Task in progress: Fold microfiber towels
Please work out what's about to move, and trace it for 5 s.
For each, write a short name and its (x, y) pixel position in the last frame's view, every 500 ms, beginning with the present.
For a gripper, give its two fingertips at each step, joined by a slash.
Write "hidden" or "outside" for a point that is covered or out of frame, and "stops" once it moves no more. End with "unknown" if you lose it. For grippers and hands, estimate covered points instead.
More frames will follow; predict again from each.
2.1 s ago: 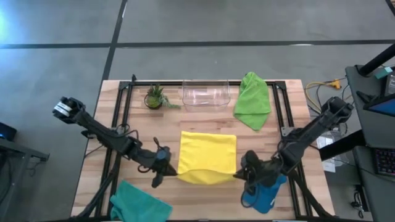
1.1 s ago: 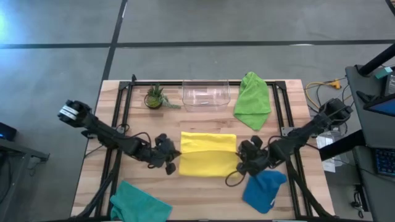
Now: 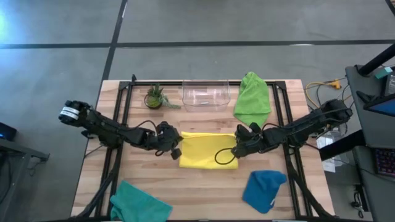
robot's left gripper: (183, 138)/(183, 138) (182, 133)/(183, 135) (181, 131)/(184, 135) (179, 148)/(182, 150) (177, 155)/(181, 156) (180, 156)/(184, 156) (182, 156)/(182, 156) (183, 155)/(183, 155) (187, 151)/(187, 151) stops
robot's right gripper: (235, 137)/(235, 137) (234, 136)/(235, 134) (232, 133)/(236, 130) (232, 140)/(233, 136) (227, 147)/(229, 144) (226, 150)/(228, 147) (226, 150)/(227, 147) (214, 159)/(215, 157) (208, 157)/(208, 156) (208, 152)/(208, 152) (217, 148)/(217, 147)

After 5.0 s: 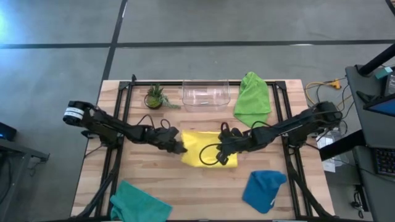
yellow microfiber towel: (209, 149) (201, 149) (197, 149) (196, 149) (195, 149) (195, 149) (200, 150) (208, 151) (213, 151) (218, 150) (222, 148)
robot's left gripper: (187, 151)/(187, 151) (176, 150)/(176, 150) (174, 149)/(174, 149) (174, 148)/(174, 148) (175, 147)/(175, 147) (175, 147)/(175, 147) (181, 148)/(181, 148) (200, 150)/(200, 150) (213, 150)/(213, 150) (224, 149)/(224, 149) (228, 145)/(228, 145)
robot's right gripper: (217, 148)/(217, 147) (205, 152)/(206, 152) (193, 153)/(194, 152) (191, 156)/(192, 155) (190, 162)/(190, 161) (191, 160)/(192, 159) (212, 151)/(212, 151) (225, 157)/(225, 156) (228, 152)/(228, 151) (235, 147)/(235, 147) (237, 148)/(238, 147)

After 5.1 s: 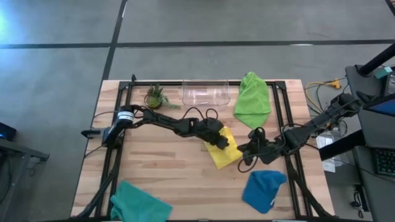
yellow microfiber towel: (222, 147) (223, 143) (225, 140) (225, 140) (222, 141) (217, 151) (207, 150) (206, 150) (205, 150) (204, 151) (202, 154)
robot's left gripper: (229, 144)/(229, 144) (230, 135)/(234, 137) (230, 130)/(234, 133) (216, 138)/(219, 142) (209, 143)/(209, 143) (203, 151)/(203, 151) (197, 142)/(197, 142) (191, 121)/(191, 121) (191, 139)/(191, 139) (190, 147)/(190, 147) (187, 162)/(187, 162)
robot's right gripper: (237, 148)/(238, 147) (237, 148)/(238, 147) (238, 146)/(239, 146) (239, 146)/(239, 145) (239, 146)/(240, 145) (239, 146)/(239, 145) (239, 146)/(239, 145) (232, 142)/(232, 141) (211, 155)/(211, 154) (214, 158)/(214, 158) (217, 152)/(217, 152)

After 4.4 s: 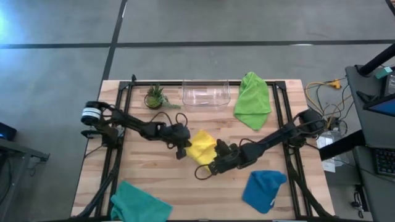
robot's left gripper: (191, 146)/(191, 146) (187, 162)/(187, 162) (187, 150)/(187, 150) (174, 145)/(174, 145) (173, 144)/(173, 144) (173, 144)/(173, 144) (173, 145)/(173, 145) (175, 145)/(175, 145) (176, 145)/(176, 145) (175, 142)/(175, 142) (175, 140)/(175, 140)
robot's right gripper: (214, 158)/(214, 158) (217, 153)/(217, 153) (206, 160)/(207, 159) (199, 171)/(199, 166) (198, 169)/(198, 168) (196, 163)/(196, 163) (198, 166)/(198, 165) (198, 166)/(198, 164) (197, 163)/(197, 163) (193, 151)/(193, 151) (190, 146)/(190, 146)

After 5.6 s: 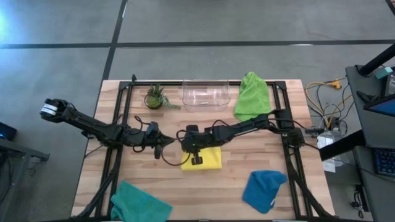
robot's left gripper: (175, 140)/(175, 140) (175, 140)/(175, 140) (175, 140)/(175, 140) (175, 142)/(175, 142) (175, 143)/(175, 143) (175, 143)/(175, 143) (175, 143)/(175, 143) (175, 143)/(175, 143) (175, 143)/(175, 143) (179, 149)/(179, 149) (189, 147)/(189, 147)
robot's right gripper: (184, 147)/(184, 147) (179, 144)/(179, 144) (194, 143)/(195, 139) (212, 142)/(215, 140) (215, 144)/(216, 143) (216, 145)/(216, 145) (219, 146)/(219, 146) (224, 149)/(224, 149) (224, 146)/(228, 143) (222, 158)/(227, 154) (225, 158)/(231, 157)

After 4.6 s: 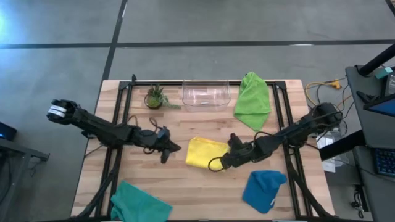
yellow microfiber towel: (207, 154) (207, 154) (207, 154) (207, 154) (207, 154) (208, 153) (206, 151) (204, 151) (203, 149) (201, 146) (200, 144)
robot's left gripper: (182, 148)/(182, 148) (189, 149)/(189, 149) (191, 150)/(191, 150) (190, 153)/(190, 153) (190, 154)/(190, 154) (194, 156)/(194, 156) (207, 150)/(207, 150) (207, 148)/(207, 148) (204, 143)/(204, 143) (199, 146)/(199, 146) (203, 151)/(203, 151)
robot's right gripper: (222, 158)/(227, 155) (225, 157)/(231, 157) (223, 154)/(229, 155) (220, 155)/(226, 155) (222, 154)/(223, 154) (224, 152)/(224, 152) (219, 147)/(219, 147) (216, 148)/(216, 148) (211, 146)/(211, 146) (210, 142)/(210, 142) (209, 141)/(209, 141)

